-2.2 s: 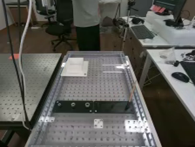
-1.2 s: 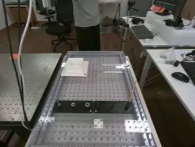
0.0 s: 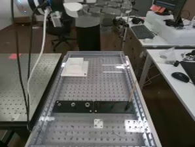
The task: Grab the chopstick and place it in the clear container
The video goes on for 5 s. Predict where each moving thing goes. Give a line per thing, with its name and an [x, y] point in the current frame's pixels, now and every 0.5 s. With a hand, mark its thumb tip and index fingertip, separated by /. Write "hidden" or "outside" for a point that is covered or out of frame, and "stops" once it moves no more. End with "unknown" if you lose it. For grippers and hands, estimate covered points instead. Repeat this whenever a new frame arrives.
five-fingered robot hand: [102, 2]/[127, 1] [105, 8]/[128, 14] [112, 38]/[141, 45] [117, 50]/[143, 56] [122, 62]/[144, 67] [127, 75]/[146, 78] [129, 80]/[149, 84] [130, 85]/[148, 87] [130, 86]/[145, 88] [130, 86]/[144, 88] [131, 86]/[142, 87]
human hand, gloved on the left: outside outside [112, 4]/[115, 7] [112, 6]/[116, 9] [112, 8]/[117, 11] [112, 10]/[117, 13] [112, 12]/[117, 15] [112, 13]/[117, 16] [112, 14]/[117, 17] stops

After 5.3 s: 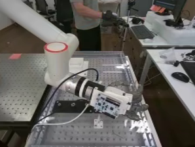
wooden chopstick: [132, 94] [132, 94] [130, 94] [130, 92] [132, 87] [134, 79] hidden hidden hidden hidden hidden
five-fingered robot hand: [131, 86]/[140, 86] [132, 86]/[141, 87] [130, 88]/[134, 86] [130, 86]/[134, 85] [132, 82]/[135, 80] [133, 74]/[137, 74] [132, 56]/[136, 56] [127, 51]/[131, 51] [122, 50]/[125, 50] [117, 49]/[120, 49] [111, 53]/[114, 53]
human hand, gloved on the left: [113, 15]/[117, 17] [114, 15]/[117, 17] [115, 16]/[117, 17] [116, 15]/[118, 16] [117, 12]/[119, 14] [118, 9]/[121, 11] [116, 3]/[118, 5] [114, 3]/[116, 4] [113, 3]/[115, 5] [111, 4]/[113, 6] [109, 6]/[111, 8]

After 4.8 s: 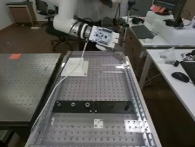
wooden chopstick: hidden hidden [111, 61] [112, 62] [112, 63] [113, 64] stops
five-fingered robot hand: [113, 49]/[116, 49] [107, 60]/[110, 60] [108, 60]/[111, 60] [109, 60]/[112, 61] [109, 61]/[112, 61] [110, 61]/[114, 62] [110, 61]/[117, 61] [112, 55]/[124, 54] [115, 42]/[134, 39] [115, 26]/[138, 22] [115, 18]/[138, 14]
human hand, gloved on the left: [110, 5]/[112, 6] [108, 8]/[110, 10] [109, 8]/[110, 9] [109, 8]/[111, 9] [109, 8]/[111, 10] [109, 8]/[111, 10] [109, 7]/[112, 10] [111, 4]/[115, 6] outside outside outside

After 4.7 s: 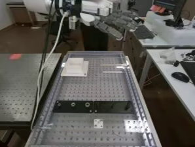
five-fingered robot hand: [114, 19]/[138, 16] [116, 17]/[139, 13] [125, 16]/[150, 12] [128, 14]/[153, 11] [131, 13]/[156, 10] [132, 11]/[159, 9] stops
human hand, bare on the right: outside outside outside outside outside [134, 33]/[142, 32] [135, 33]/[142, 33] [135, 33]/[143, 33] [135, 33]/[142, 33] [134, 32]/[141, 32] [132, 32]/[138, 32]

